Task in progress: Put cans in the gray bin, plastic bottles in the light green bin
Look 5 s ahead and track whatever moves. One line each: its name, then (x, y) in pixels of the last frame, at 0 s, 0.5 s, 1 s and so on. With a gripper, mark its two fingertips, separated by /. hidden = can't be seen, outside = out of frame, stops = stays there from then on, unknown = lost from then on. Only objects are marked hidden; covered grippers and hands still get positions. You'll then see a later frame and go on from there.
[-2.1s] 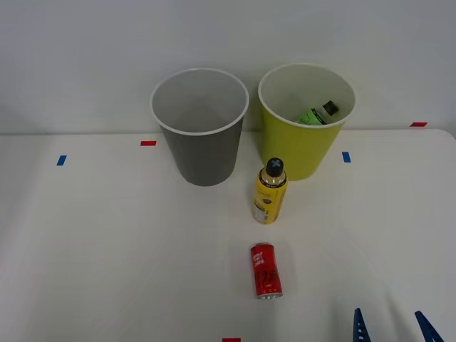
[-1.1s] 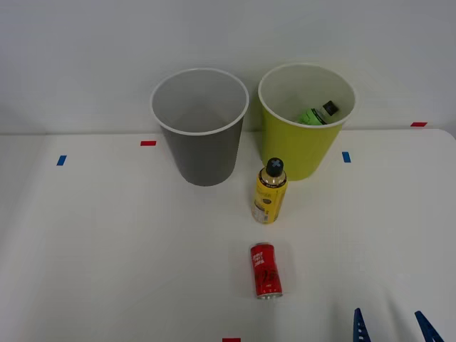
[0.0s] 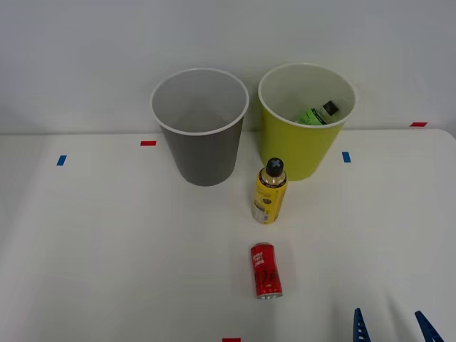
robot's right gripper: (361, 312)/(416, 315) (361, 312)/(416, 315) (361, 312)/(416, 315) (361, 312)/(416, 315) (361, 312)/(416, 315) (360, 312)/(416, 315) (361, 312)/(416, 315) (361, 312)/(416, 315) (361, 320)/(417, 319) (343, 285)/(399, 285) (327, 280)/(384, 276)

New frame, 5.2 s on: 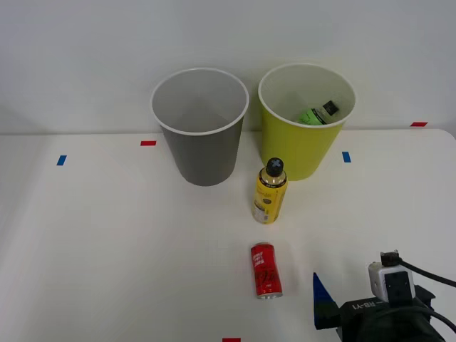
robot's right gripper: (320, 276)/(375, 268) (306, 271)/(359, 258) (305, 282)/(358, 279) (285, 264)/(333, 264) (280, 264)/(326, 271) (265, 255)/(309, 266) (256, 255)/(300, 261) (246, 256)/(290, 262) (239, 249)/(282, 256) (244, 252)/(288, 258) (237, 249)/(279, 255)

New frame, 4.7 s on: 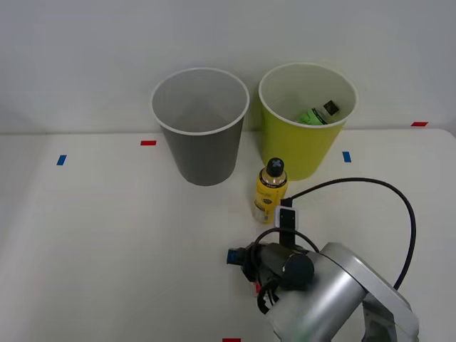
red soda can: (266, 271) (266, 271) (266, 271) (266, 271) (266, 270) (267, 263) (267, 262) (272, 255) (300, 253) (347, 262) (362, 251)
robot's right gripper: (240, 251)/(283, 258) (237, 248)/(280, 253) (245, 251)/(288, 257) (241, 249)/(284, 255) (250, 253)/(281, 257) (256, 255)/(275, 256) (256, 254)/(273, 255) (265, 242)/(266, 242) (290, 236)/(291, 236) (350, 252)/(351, 252) (360, 242)/(362, 242)

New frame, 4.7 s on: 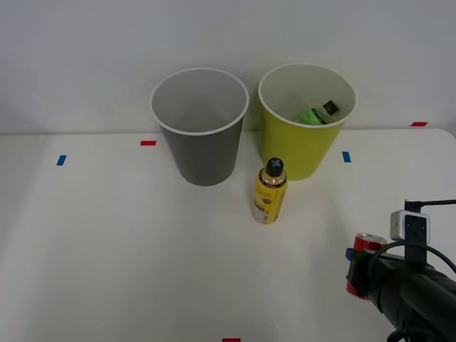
red soda can: (366, 266) (358, 239) (352, 153) (335, 74) (275, 43) (236, 42) (197, 41) (203, 75) (210, 110) (215, 143) (215, 143)
robot's right gripper: (362, 252)/(363, 253) (355, 226)/(356, 226) (340, 155)/(341, 155) (338, 46)/(339, 47) (262, 18)/(263, 19) (207, 15)/(208, 15) (190, 26)/(191, 26) (176, 28)/(195, 29) (158, 18)/(209, 22) (163, 3)/(215, 10) outside/(273, 5)

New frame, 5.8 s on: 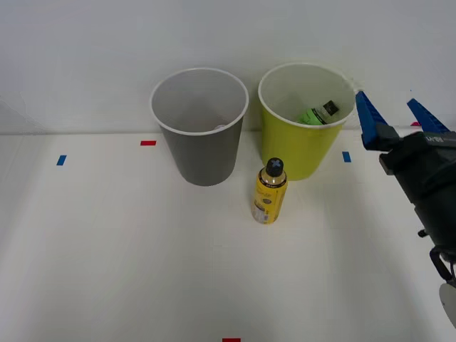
robot's right gripper: (366, 99)/(413, 106) (373, 155)/(423, 165) (374, 195)/(426, 206) (372, 228)/(422, 239) (362, 260)/(411, 264) (369, 271)/(425, 278) (348, 280)/(399, 284) (330, 299)/(378, 294) (324, 309)/(373, 306) (342, 304)/(395, 308) (353, 306)/(410, 312)

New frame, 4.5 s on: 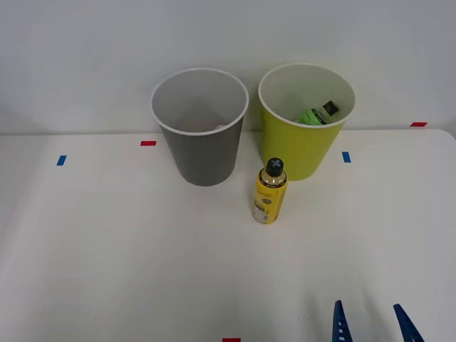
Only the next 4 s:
robot's right gripper: (341, 305)/(394, 308) (353, 306)/(410, 312) (349, 307)/(407, 311) stops

